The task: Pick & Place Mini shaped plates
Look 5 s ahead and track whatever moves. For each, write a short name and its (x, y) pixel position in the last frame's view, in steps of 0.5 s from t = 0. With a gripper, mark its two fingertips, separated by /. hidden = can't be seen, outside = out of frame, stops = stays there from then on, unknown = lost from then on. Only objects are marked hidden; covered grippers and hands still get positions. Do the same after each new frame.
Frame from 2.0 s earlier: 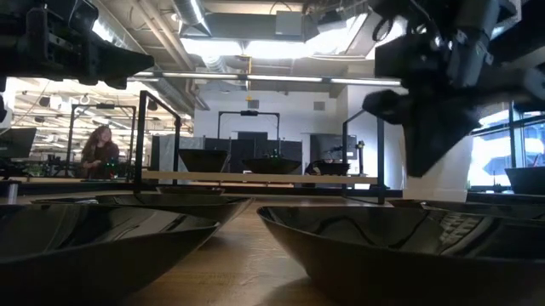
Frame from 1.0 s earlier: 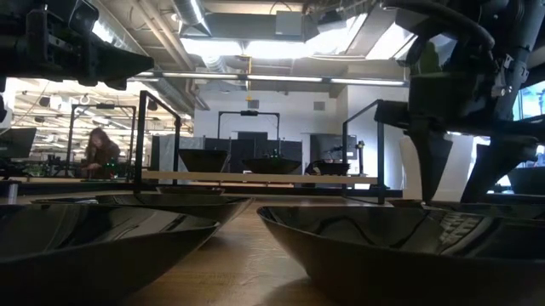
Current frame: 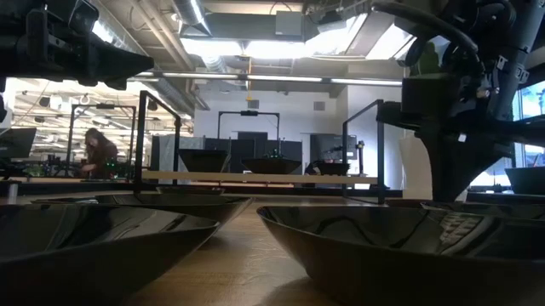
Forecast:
small black square dish: (416, 207) (374, 141) (343, 123) (321, 134) (328, 142) (331, 150) (332, 160) (331, 167) stops
robot's right gripper: (437, 208)/(435, 207) (394, 148)/(394, 147) (338, 115)/(338, 115) (320, 128)/(320, 128) (326, 136)/(326, 136) (328, 141)/(328, 141) (329, 147)/(329, 146) (329, 149)/(329, 146) (293, 20)/(290, 23) outside outside

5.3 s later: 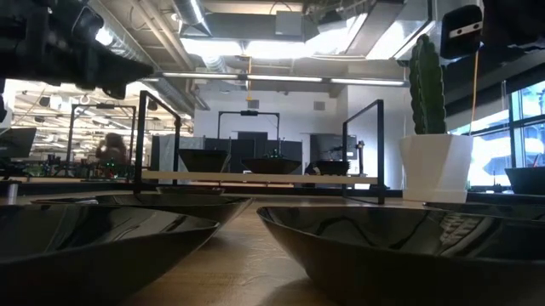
black square bowl: hidden hidden hidden hidden hidden hidden hidden (36, 81) (76, 92) (144, 111) (211, 130)
robot's left gripper: (153, 70)/(153, 69) (137, 20)/(137, 20) (26, 27)/(25, 27) outside outside outside outside outside (131, 9)/(130, 9) (206, 78)/(206, 78) (206, 128)/(206, 128)
robot's right gripper: outside (473, 1)/(470, 2) (469, 7)/(466, 9) (470, 10)/(466, 12) stops

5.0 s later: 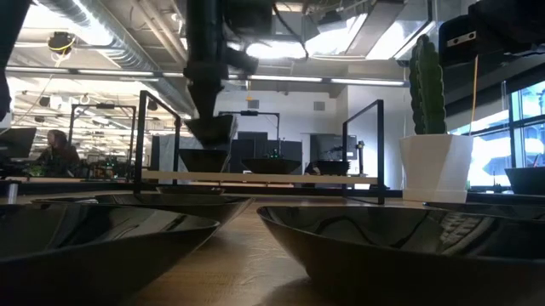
black square bowl: (211, 130) (208, 148) (206, 154) (204, 159) stops
robot's left gripper: (206, 128)/(206, 128) (205, 148)/(205, 148) (205, 147)/(205, 149) (214, 107)/(215, 109) outside (190, 37)/(190, 37) (179, 83)/(179, 83) (180, 80)/(179, 80) (180, 80)/(179, 80) (179, 81)/(179, 81) (178, 85)/(178, 85)
robot's right gripper: (471, 13)/(466, 15) (471, 13)/(466, 15) (471, 14)/(466, 16) (471, 14)/(466, 16) (472, 16)/(467, 18) (470, 11)/(466, 13) (469, 20)/(465, 21) (416, 64)/(415, 64) (417, 102)/(414, 103) (509, 167)/(497, 167) (522, 169)/(497, 176)

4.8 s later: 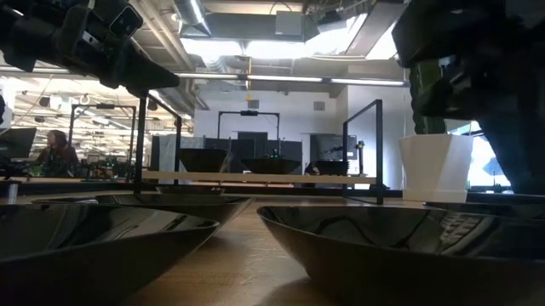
black oval dish: (492, 216) (492, 216) (493, 216) (477, 204) (406, 145) (289, 97) (277, 122) (274, 148) (272, 155) (272, 158) (272, 160)
robot's right gripper: (537, 179)/(514, 182) (535, 177)/(507, 188) outside/(528, 248) (525, 240)/(505, 241) (434, 168)/(433, 168) (283, 87)/(283, 87) (268, 111)/(268, 111) (266, 135)/(266, 135) (265, 134)/(261, 130) (251, 131)/(249, 128) (252, 148)/(251, 148)

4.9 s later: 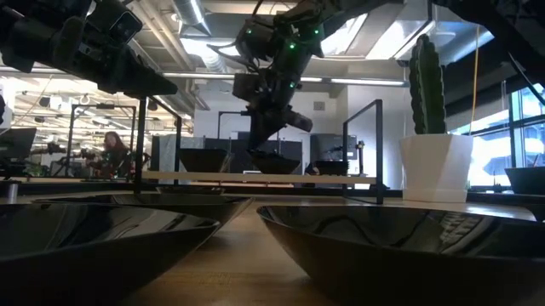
robot's right gripper: (251, 147)/(251, 147) (260, 151)/(260, 151) (243, 141)/(243, 141) (250, 159)/(249, 159) (268, 40)/(268, 40) (417, 23)/(416, 23) (460, 79)/(459, 79) (503, 141)/(502, 141) (480, 156)/(479, 157) (522, 183)/(520, 183) (539, 191)/outside

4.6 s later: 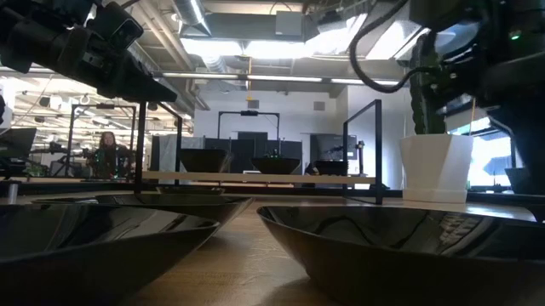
small black square dish: (540, 214) (540, 214) (540, 214) (536, 212) (500, 195) (395, 136) (332, 108) (331, 129) (331, 149) (330, 162) (330, 164)
robot's right gripper: (535, 188)/(534, 186) (541, 198)/outside outside (541, 219)/(541, 219) (478, 177)/(478, 177) (351, 73)/(350, 73) (325, 114)/(325, 114) (321, 148)/(321, 148) (322, 151)/(322, 150) (322, 153)/(321, 148) (316, 145)/(316, 141)

